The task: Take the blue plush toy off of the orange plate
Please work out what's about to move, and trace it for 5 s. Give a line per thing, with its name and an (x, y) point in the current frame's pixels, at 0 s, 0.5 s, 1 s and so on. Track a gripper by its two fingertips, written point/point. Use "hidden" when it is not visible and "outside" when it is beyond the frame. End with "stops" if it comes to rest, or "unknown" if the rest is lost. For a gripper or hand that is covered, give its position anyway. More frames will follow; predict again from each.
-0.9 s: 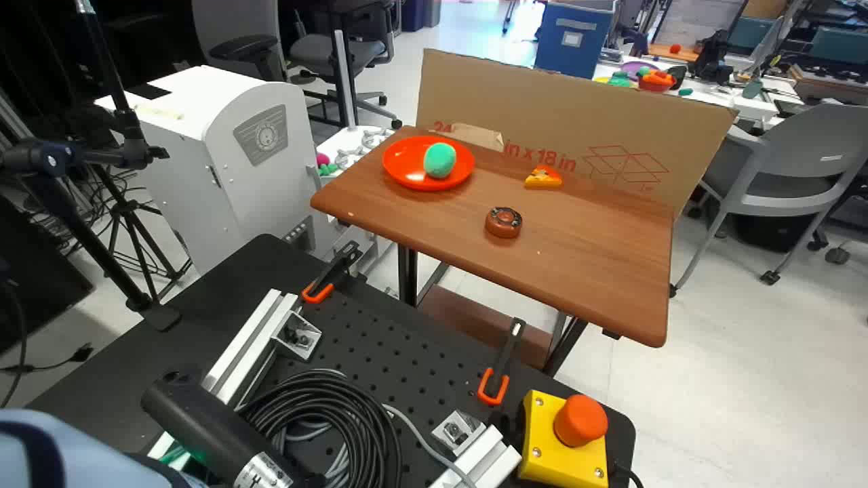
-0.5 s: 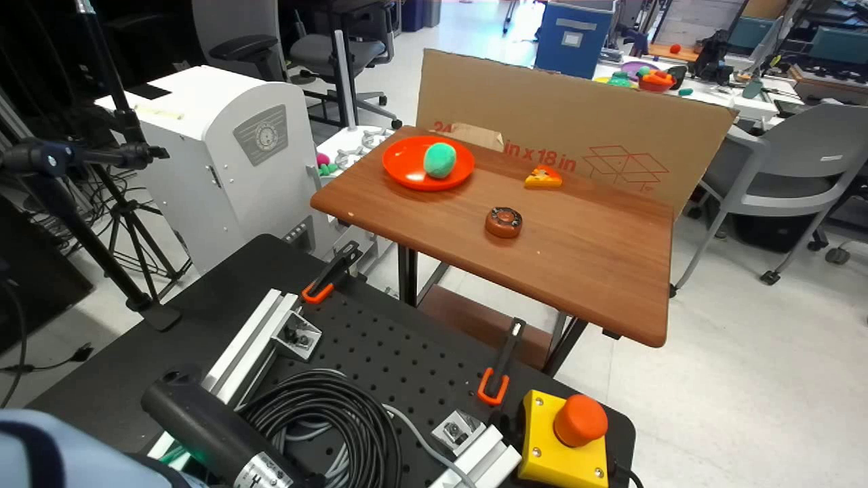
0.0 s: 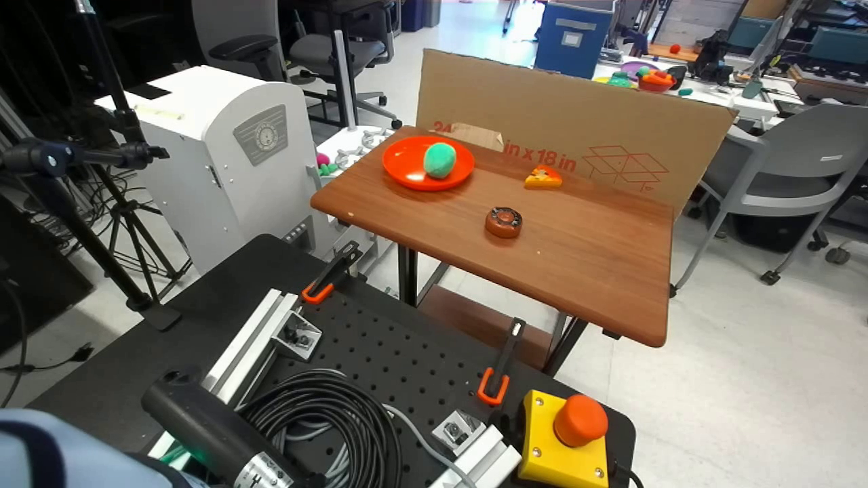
blue-green plush toy: (439, 160) (439, 160) (439, 160) (439, 160) (439, 160) (439, 160) (441, 162) (446, 154) (452, 138) (482, 125) (605, 118)
gripper: outside outside (518, 62)/(468, 52) (493, 119)/(452, 110) (469, 137)/(432, 129) (462, 137)/(429, 129) (469, 153)/(440, 144) (459, 171)/(433, 161) (450, 166)/(438, 162) (481, 122)/(472, 119) (614, 122)/(604, 118)

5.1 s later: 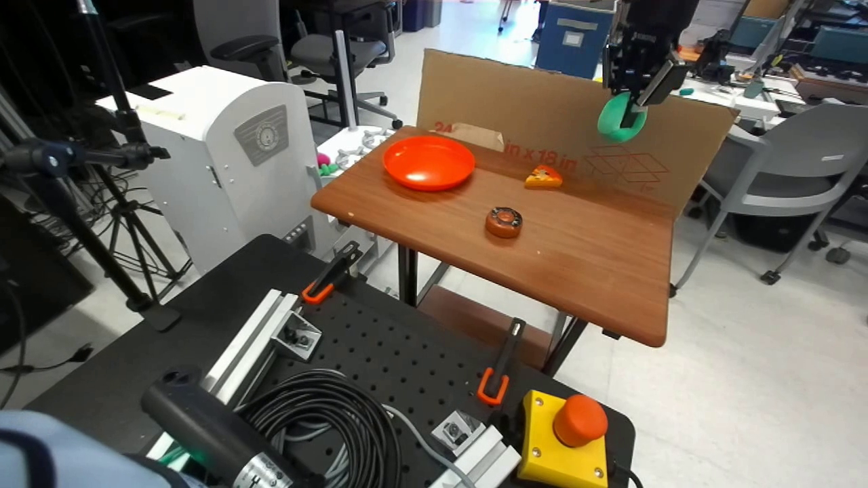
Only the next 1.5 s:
blue-green plush toy: (621, 117) (622, 174) (621, 202) (615, 202)
gripper: (625, 129)/(615, 124) (625, 186)/(618, 181) (625, 211)/(615, 204) (625, 189)/(600, 176)

